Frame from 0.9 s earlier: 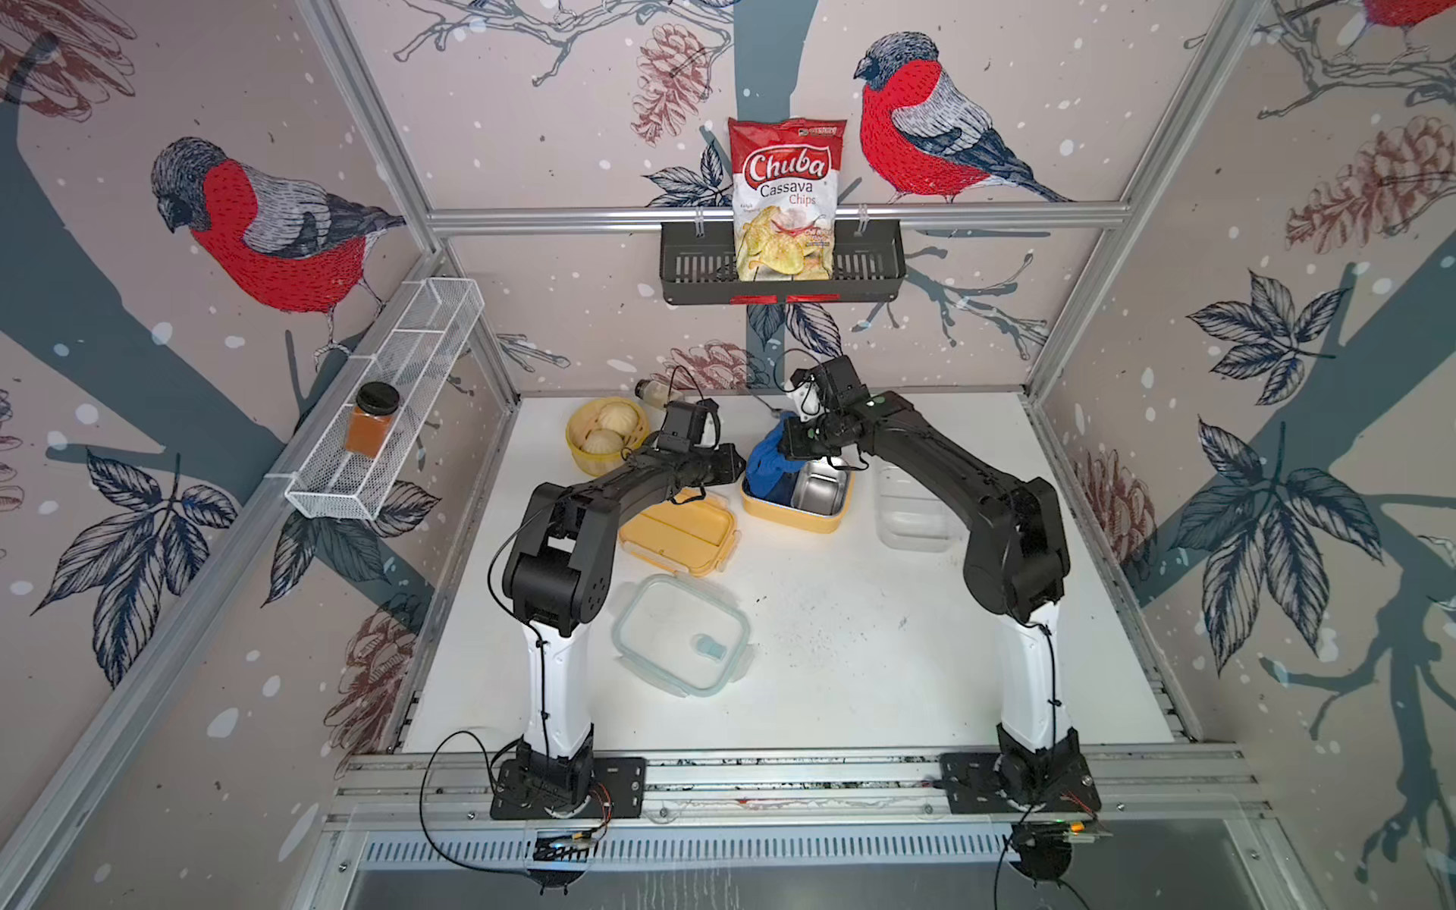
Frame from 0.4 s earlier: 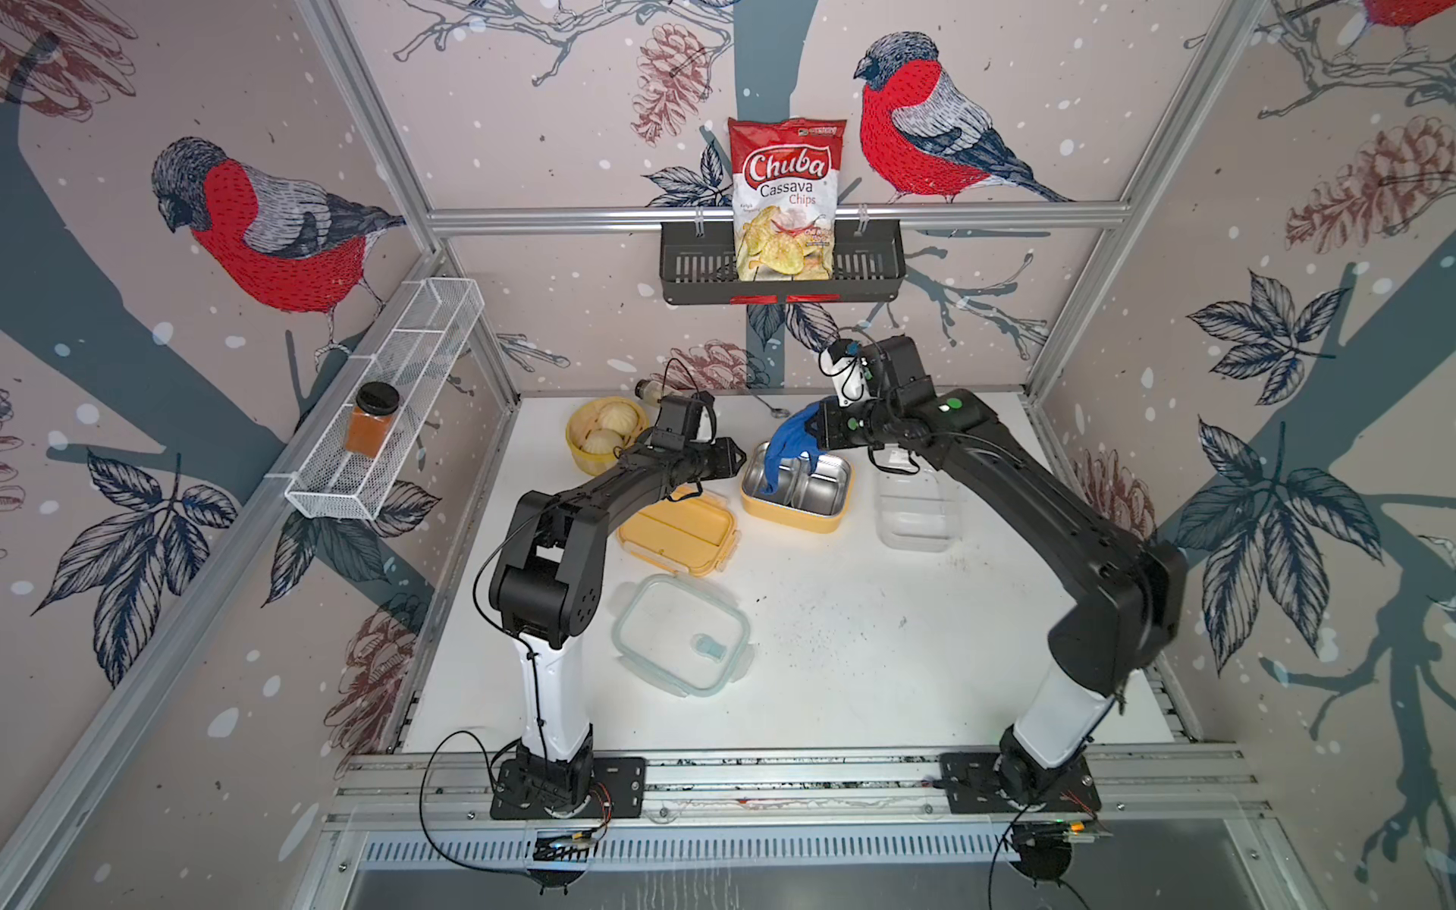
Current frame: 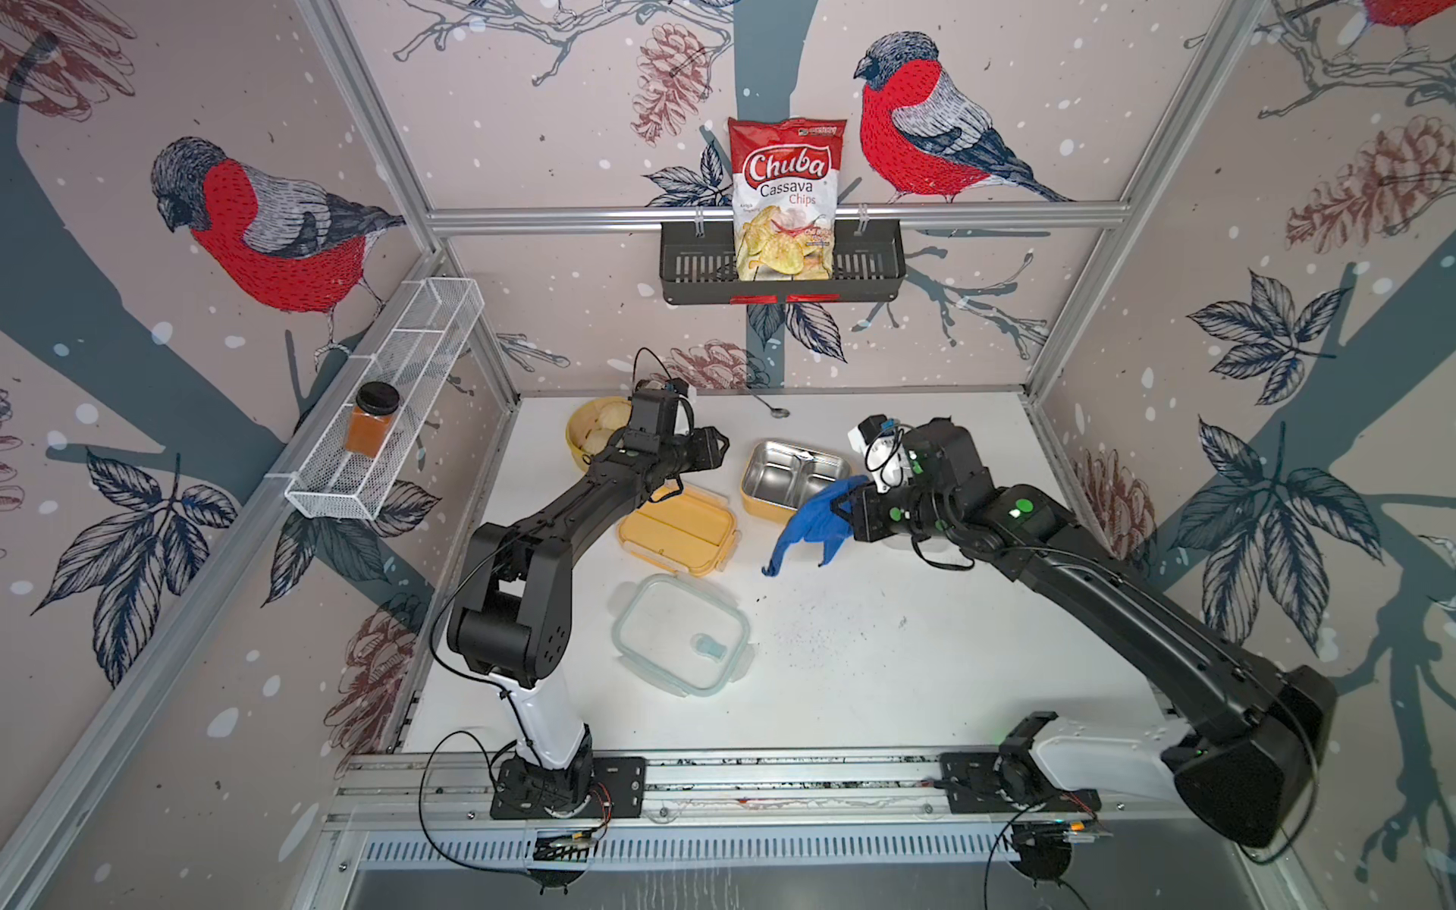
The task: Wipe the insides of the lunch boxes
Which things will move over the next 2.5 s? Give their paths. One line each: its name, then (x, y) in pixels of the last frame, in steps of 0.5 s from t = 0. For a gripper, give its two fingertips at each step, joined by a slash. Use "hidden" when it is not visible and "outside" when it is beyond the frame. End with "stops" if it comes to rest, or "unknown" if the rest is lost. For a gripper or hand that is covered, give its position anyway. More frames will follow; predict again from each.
blue cloth: (817, 523) (833, 586) (845, 584) (858, 584) (871, 587) (871, 587)
robot's left gripper: (704, 446)/(727, 442) (666, 467)/(702, 462) (632, 485)/(676, 478) (566, 491)/(624, 477) (548, 512)/(605, 498) (561, 538)/(615, 532)
robot's right gripper: (832, 505)/(834, 505) (835, 601)/(838, 601) (810, 597)/(845, 594) (888, 516)/(944, 512) (976, 517)/(1035, 532) (980, 500)/(1037, 517)

